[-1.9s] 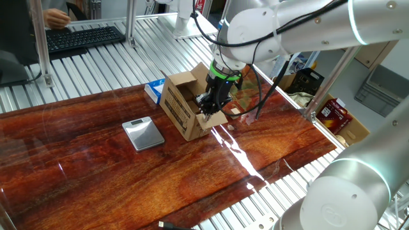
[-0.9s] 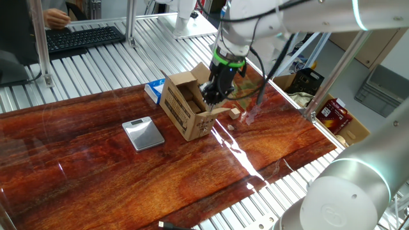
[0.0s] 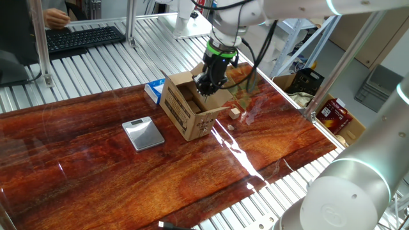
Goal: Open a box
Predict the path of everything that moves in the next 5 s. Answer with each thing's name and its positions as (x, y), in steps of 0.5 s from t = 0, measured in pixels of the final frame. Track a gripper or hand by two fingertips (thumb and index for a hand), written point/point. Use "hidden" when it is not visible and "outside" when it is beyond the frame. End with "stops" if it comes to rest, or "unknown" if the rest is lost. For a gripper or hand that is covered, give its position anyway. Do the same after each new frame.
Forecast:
gripper: (202, 101)/(202, 101) (195, 99)/(195, 99) (194, 98)/(194, 98) (192, 100)/(192, 100) stops

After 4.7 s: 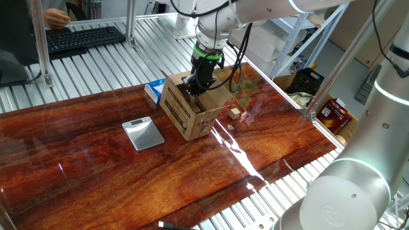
gripper: (193, 101)/(193, 101) (191, 101)/(191, 101) (188, 97)/(188, 97) (186, 92)/(186, 92) (185, 87)/(185, 87) (182, 85)/(182, 85) (182, 81)/(182, 81) (180, 77)/(180, 77) (178, 74)/(178, 74) (175, 71)/(175, 71) (173, 71)/(173, 71)

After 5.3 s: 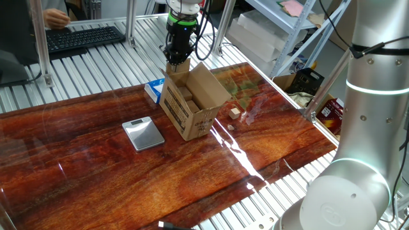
gripper: (173, 71)/(173, 71) (173, 71)/(173, 71) (173, 71)/(173, 71) (173, 71)/(173, 71) (173, 71)/(173, 71) (173, 71)/(173, 71) (173, 68)/(173, 68) (168, 67)/(168, 67) (163, 68)/(163, 68) stops

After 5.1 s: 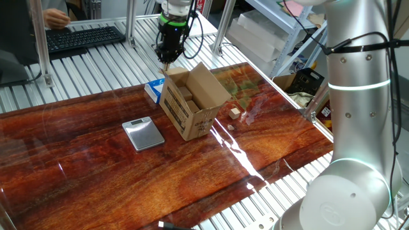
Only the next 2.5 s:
human hand: (70, 19)/(68, 22) (70, 19)/(68, 22) (70, 19)/(68, 22) (70, 19)/(68, 22) (82, 19)/(81, 24) (97, 19)/(98, 26)
gripper: (164, 70)/(164, 70) (169, 67)/(169, 67) (175, 67)/(175, 67) (179, 66)/(179, 66) stops

